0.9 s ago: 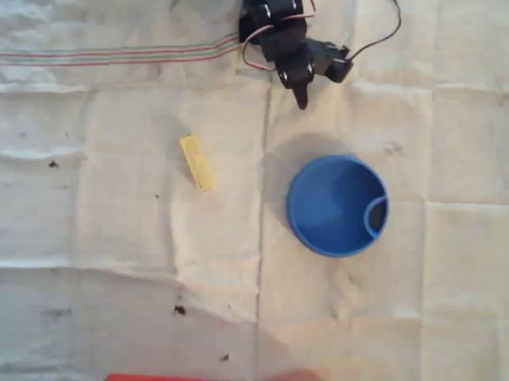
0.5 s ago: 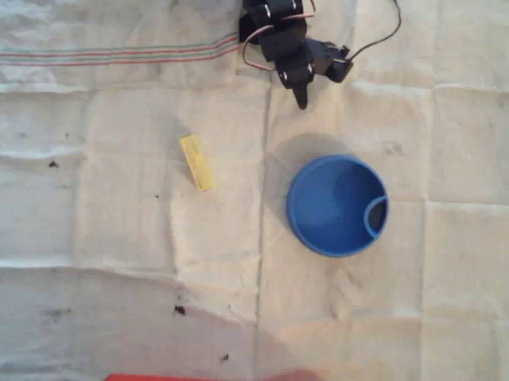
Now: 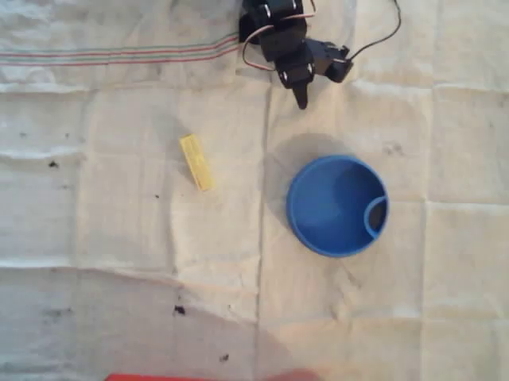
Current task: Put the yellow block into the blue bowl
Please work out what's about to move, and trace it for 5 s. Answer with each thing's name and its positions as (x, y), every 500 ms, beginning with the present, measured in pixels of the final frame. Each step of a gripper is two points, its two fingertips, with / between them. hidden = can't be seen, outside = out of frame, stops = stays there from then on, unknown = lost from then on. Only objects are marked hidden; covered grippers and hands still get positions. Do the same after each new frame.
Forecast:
gripper: (301, 106)/(301, 107) (301, 106)/(301, 107) (304, 107)/(304, 107) (332, 151)/(332, 151) (328, 178)/(328, 178) (242, 173)/(242, 173) (202, 152)/(202, 152) (188, 167)/(188, 167) (191, 165)/(194, 165) (189, 169)/(215, 164) (184, 166)/(209, 162)

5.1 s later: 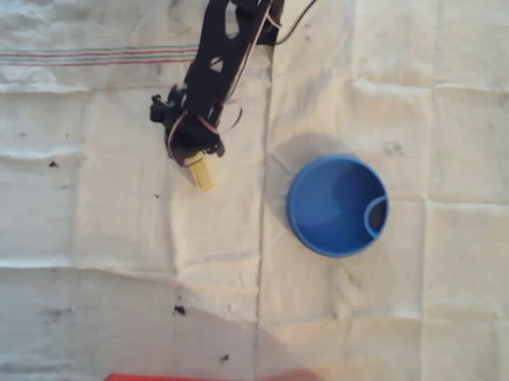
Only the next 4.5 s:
yellow block: (196, 163) (196, 164) (195, 166) (196, 170) (289, 174) (340, 185) (344, 196) (348, 207) stops
gripper: (186, 165)/(211, 161) (176, 170)/(201, 167) (183, 168)/(196, 167) (193, 176)/(199, 177) (273, 177)/(279, 178) (337, 185)/(343, 185) (336, 190)/(350, 190) (325, 186)/(326, 186) (317, 137)/(317, 137) (306, 103)/(306, 103)

